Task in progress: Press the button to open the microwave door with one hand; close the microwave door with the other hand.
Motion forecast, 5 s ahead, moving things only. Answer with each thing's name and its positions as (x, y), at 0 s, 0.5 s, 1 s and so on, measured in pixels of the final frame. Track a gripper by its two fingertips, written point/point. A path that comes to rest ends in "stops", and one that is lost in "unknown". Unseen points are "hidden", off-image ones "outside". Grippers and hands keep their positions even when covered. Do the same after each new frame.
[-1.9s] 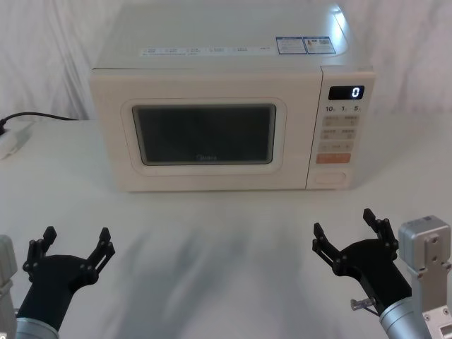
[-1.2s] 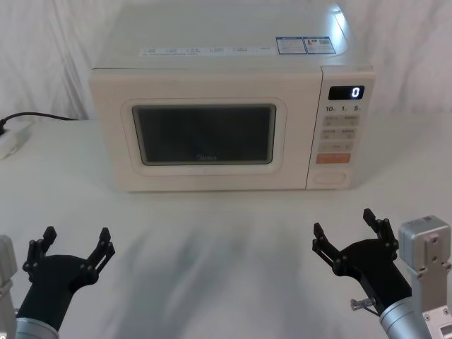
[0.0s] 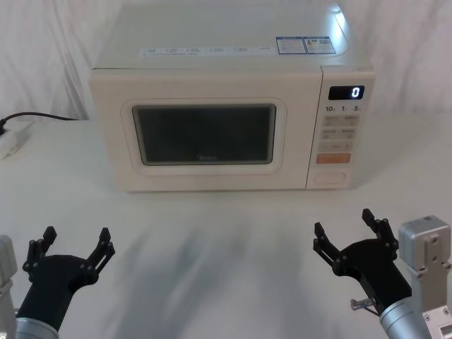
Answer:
right gripper: (318, 224)/(366, 210) (328, 222)/(356, 214) (336, 219)/(348, 215) (333, 214)/(343, 211) (331, 209)/(337, 207) (328, 203)/(333, 201) (329, 194)/(333, 193) (329, 186)/(333, 186) (327, 184)/(332, 184) (328, 181)/(333, 181) (329, 179)/(334, 179)

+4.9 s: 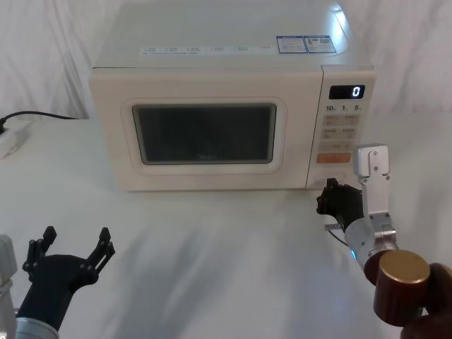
cream microwave door: (209, 129) (209, 129) (209, 129) (209, 129) (209, 129) (205, 147) (181, 188) (154, 203) (146, 204) stops
right gripper: (329, 179)/(334, 179) (327, 177)/(332, 177) (327, 175)/(332, 175) (327, 174)/(332, 174) (327, 172)/(332, 172) (326, 171)/(331, 171) (328, 171)/(333, 171) (331, 177)/(335, 177) (337, 181)/(344, 181) (346, 183)/(364, 181) (354, 185)/(388, 181)

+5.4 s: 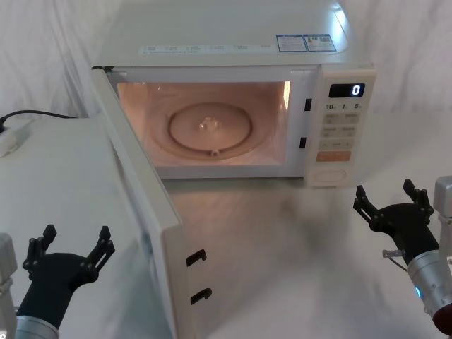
left gripper: (51, 227)/(105, 227) (51, 228)/(105, 229) (51, 228)/(105, 230) (51, 228)/(105, 230) (51, 228)/(105, 230) (55, 228)/(101, 229) (59, 228)/(97, 229) (64, 228)/(93, 229) (71, 228)/(79, 228) (67, 211)/(72, 212) (84, 187)/(88, 188)

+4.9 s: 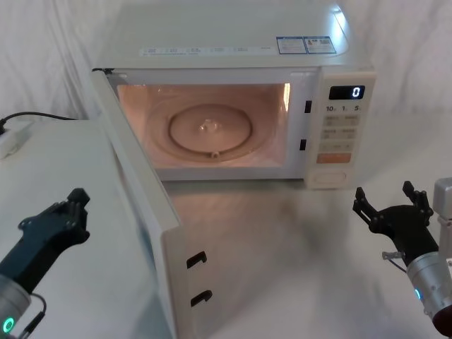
cream microwave door: (146, 204) (156, 202) (168, 198) (190, 183) (202, 166) (208, 148) (209, 140) (209, 137) (210, 132) (211, 130) (211, 128)
left gripper: (78, 190)/(83, 191) (107, 173)/(112, 175) (136, 158)/(141, 160) (164, 143)/(168, 145) (182, 126)/(186, 127) (193, 114)/(197, 114) (201, 106)/(205, 107) (203, 101)/(207, 102) (202, 97)/(206, 97) (205, 94)/(209, 95) (206, 92)/(210, 92)

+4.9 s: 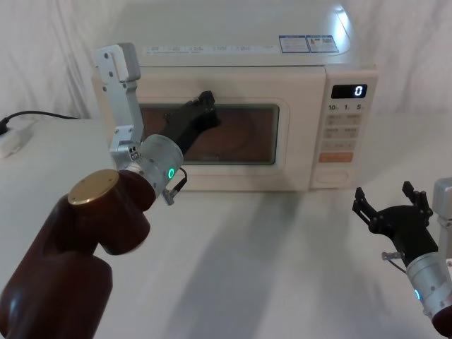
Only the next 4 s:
left gripper: (206, 93)/(210, 93) (206, 91)/(210, 91) (199, 97)/(203, 97) (165, 116)/(172, 117) (115, 130)/(143, 133) (65, 161)/(112, 161) (50, 191)/(97, 188) stops

